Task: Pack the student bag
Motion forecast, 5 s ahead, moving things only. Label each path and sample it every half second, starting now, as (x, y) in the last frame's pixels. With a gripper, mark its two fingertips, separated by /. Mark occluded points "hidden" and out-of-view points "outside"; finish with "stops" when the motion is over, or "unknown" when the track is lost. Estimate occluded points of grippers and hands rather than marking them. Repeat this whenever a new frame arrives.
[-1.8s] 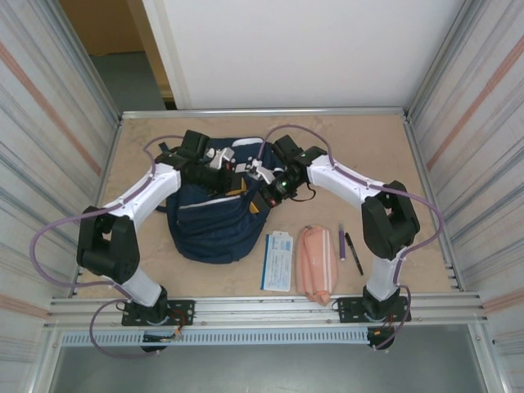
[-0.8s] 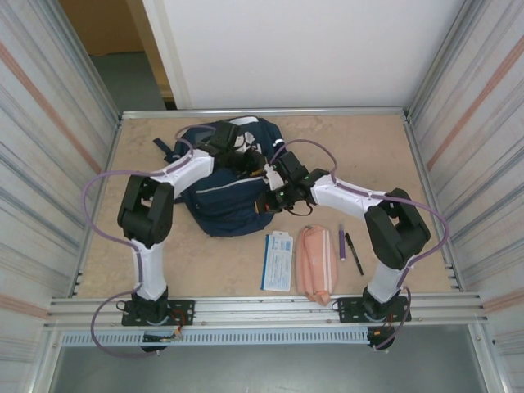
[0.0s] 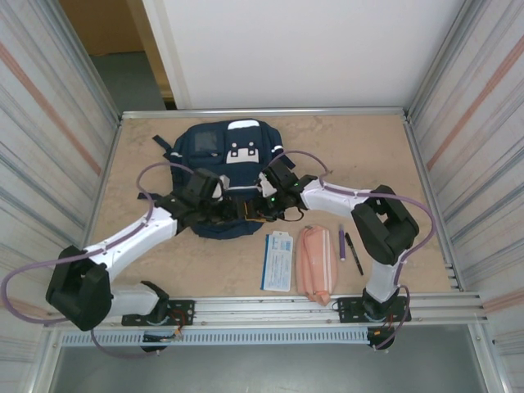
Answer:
navy blue backpack: (227, 177) (227, 177) (227, 177) (227, 177) (229, 177) (232, 179) (234, 181) (235, 182) (235, 181) (240, 179) (249, 173)
robot's left gripper: (235, 214)/(245, 211) (240, 219)/(253, 216) (240, 220)/(255, 217) (248, 222)/(248, 222) (253, 219)/(254, 219) (266, 214)/(267, 214) (269, 216)/(269, 216) (270, 216)/(271, 216) (273, 216)/(273, 216) (246, 214)/(246, 214) (260, 211)/(260, 211)
robot's right gripper: (247, 216)/(254, 217) (281, 200)/(290, 203) (290, 194)/(299, 197) (294, 193)/(303, 196) (286, 191)/(296, 198) (264, 190)/(272, 199) (267, 193)/(275, 204) (271, 197)/(280, 208) (273, 203)/(274, 204) (284, 189)/(285, 190) (301, 176)/(308, 187)

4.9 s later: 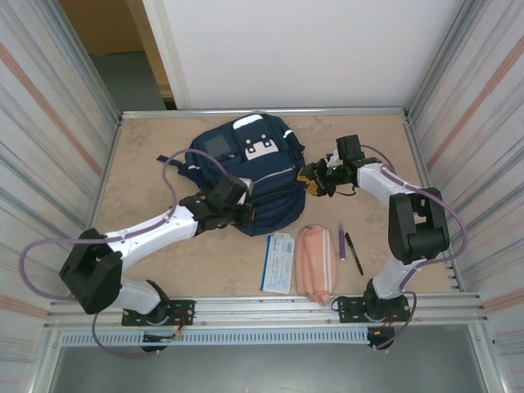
navy blue backpack: (248, 173) (254, 173) (259, 174) (264, 174) (260, 173) (251, 172) (243, 170) (243, 170) (240, 168) stops
robot's left gripper: (250, 213)/(251, 213) (289, 202)/(289, 202) (290, 207)/(290, 207) (258, 209)/(259, 209) (223, 197)/(223, 197) (201, 178)/(227, 180) (233, 179)/(254, 196) (249, 178)/(263, 197) (252, 183)/(258, 190) (252, 158)/(252, 158) (266, 196)/(279, 209)
robot's right gripper: (299, 178)/(305, 187) (304, 183)/(312, 195) (289, 190)/(294, 196) (301, 187)/(301, 188) (293, 187)/(293, 187) (263, 192)/(266, 195) (283, 192)/(296, 197) (317, 201)/(330, 206) (316, 204)/(329, 209) (309, 210)/(323, 214) (314, 230)/(329, 233)

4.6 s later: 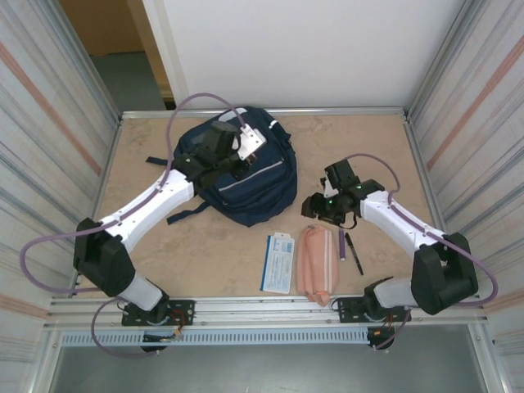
pink pencil pouch: (318, 264) (318, 264) (318, 264) (317, 262) (312, 256) (307, 239) (301, 234) (295, 220) (284, 229) (280, 238) (281, 243)
robot's left gripper: (248, 151)/(252, 155) (275, 206)/(288, 218) (285, 244)/(297, 251) (292, 247)/(303, 252) (292, 247)/(304, 252) (300, 240)/(300, 240) (297, 234)/(297, 234) (291, 224)/(291, 224) (277, 237)/(277, 237) (269, 246)/(269, 246) (267, 254)/(267, 254)
robot's right gripper: (306, 213)/(319, 217) (316, 236)/(330, 238) (311, 235)/(318, 237) (307, 238)/(311, 239) (304, 231)/(304, 231) (302, 216)/(302, 216) (307, 209)/(307, 209) (309, 192)/(318, 195) (310, 181)/(335, 177) (288, 229)/(303, 205) (292, 232)/(306, 206)

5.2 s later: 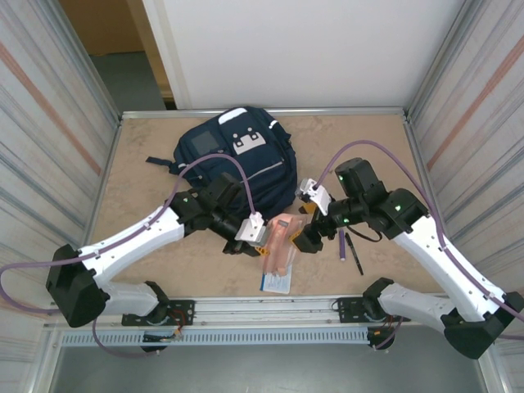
navy blue backpack: (238, 165) (238, 165) (238, 165) (238, 165) (238, 165) (238, 165) (238, 165) (248, 170) (251, 174) stops
pink pencil pouch: (282, 244) (288, 244) (307, 224) (324, 204) (326, 204) (324, 205) (324, 205) (292, 216) (271, 198) (255, 173) (249, 168)
robot's left gripper: (269, 253)/(269, 254) (272, 255)/(272, 255) (273, 217)/(271, 236) (252, 191)/(258, 206) (248, 186)/(255, 200) (247, 181)/(255, 195) (251, 187)/(251, 187) (255, 168)/(255, 168) (247, 157)/(247, 158) stops
robot's right gripper: (290, 238)/(301, 211) (279, 241)/(284, 218) (301, 201)/(301, 200) (333, 180)/(335, 180) (331, 181)/(332, 182) (329, 182)/(331, 183) (328, 183)/(330, 183) (299, 189)/(300, 190) (285, 174)/(285, 175) (270, 149)/(270, 150) (262, 150)/(267, 160)

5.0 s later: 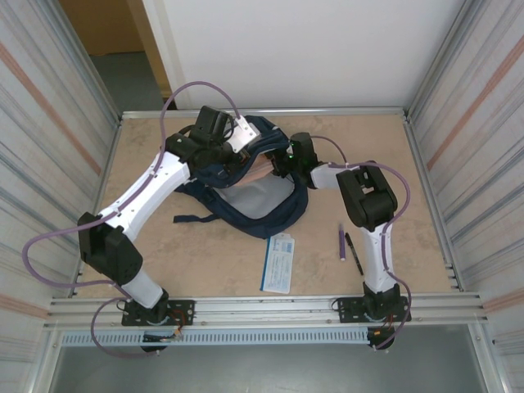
navy blue backpack: (250, 175) (252, 175) (251, 174) (250, 171) (248, 169) (243, 162) (235, 153) stops
pink pencil pouch: (249, 168) (252, 167) (252, 164) (249, 159) (247, 155) hidden hidden hidden hidden hidden hidden
robot's left gripper: (247, 154)/(247, 155) (242, 150)/(242, 150) (246, 150)/(246, 150) (246, 152)/(246, 153) (245, 156)/(245, 156) (241, 159)/(242, 159) (231, 164)/(242, 171) (266, 243)/(276, 245) (273, 258)/(280, 257) (270, 257)/(275, 256) (265, 256)/(270, 254)
robot's right gripper: (262, 149)/(266, 159) (271, 155)/(280, 165) (272, 160)/(272, 161) (263, 148)/(264, 149) (262, 143)/(266, 147) (269, 154)/(275, 161) (288, 192)/(298, 197) (288, 254)/(299, 258) (287, 259)/(296, 264) (282, 256)/(290, 261) (274, 260)/(276, 262)

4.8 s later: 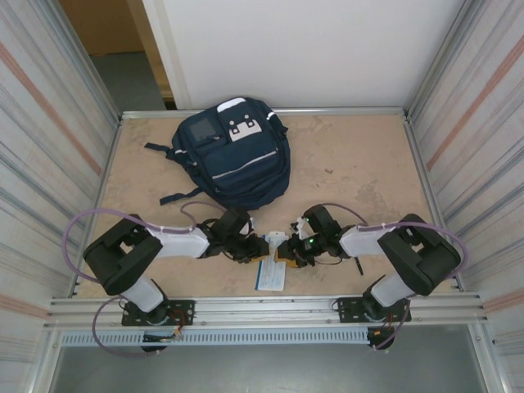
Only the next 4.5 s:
navy blue backpack: (235, 153) (235, 153) (235, 153) (235, 153) (235, 153) (246, 165) (246, 168) (261, 173) (270, 176) (271, 176)
white and blue notepad: (273, 261) (277, 245) (297, 219) (314, 198) (307, 198) (268, 173) hidden hidden hidden hidden
robot's left gripper: (265, 256)/(270, 254) (255, 246)/(264, 242) (220, 170)/(246, 178) (234, 165)/(253, 178) (247, 160)/(248, 160) (249, 142)/(249, 142) (257, 143)/(257, 143) (246, 143)/(251, 143) (223, 179)/(236, 179) (230, 167)/(240, 165)
robot's right gripper: (276, 259)/(280, 262) (280, 245)/(281, 246) (314, 200)/(315, 201) (317, 199)/(317, 200) (310, 199)/(311, 200) (269, 172)/(270, 173) (252, 150)/(254, 153) (280, 165)/(287, 174) (303, 164)/(313, 171) (310, 170)/(324, 172)

